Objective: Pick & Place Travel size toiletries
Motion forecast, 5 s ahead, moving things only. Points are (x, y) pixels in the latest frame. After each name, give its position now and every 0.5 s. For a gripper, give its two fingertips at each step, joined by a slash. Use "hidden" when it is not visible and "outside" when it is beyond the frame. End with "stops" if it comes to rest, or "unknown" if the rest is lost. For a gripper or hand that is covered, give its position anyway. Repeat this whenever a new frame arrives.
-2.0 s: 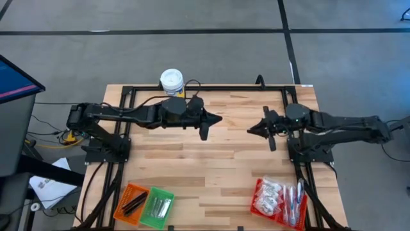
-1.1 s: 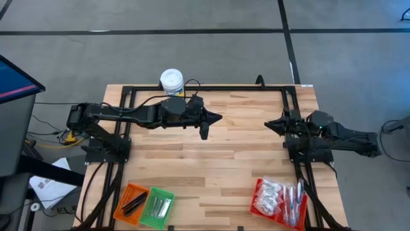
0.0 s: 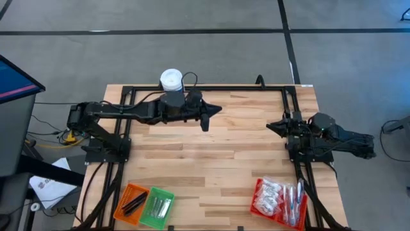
robot's left gripper: (222, 108)/(222, 108) (222, 105)/(222, 105) (222, 105)/(222, 105) (222, 106)/(222, 106) (222, 108)/(222, 108) (198, 114)/(198, 114) (177, 124)/(177, 124) (169, 126)/(169, 126) (157, 111)/(157, 111) (150, 115)/(150, 115) (148, 121)/(148, 121)
robot's right gripper: (266, 125)/(266, 125) (262, 127)/(262, 127) (258, 128)/(258, 128) stops

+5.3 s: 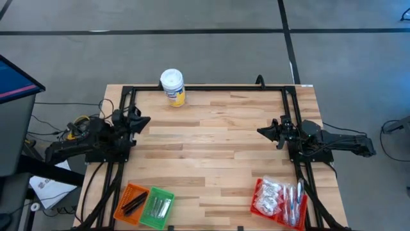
robot's left gripper: (151, 117)/(151, 117) (156, 124)/(156, 124) (162, 130)/(162, 130) (162, 130)/(162, 130) (163, 135)/(163, 135) stops

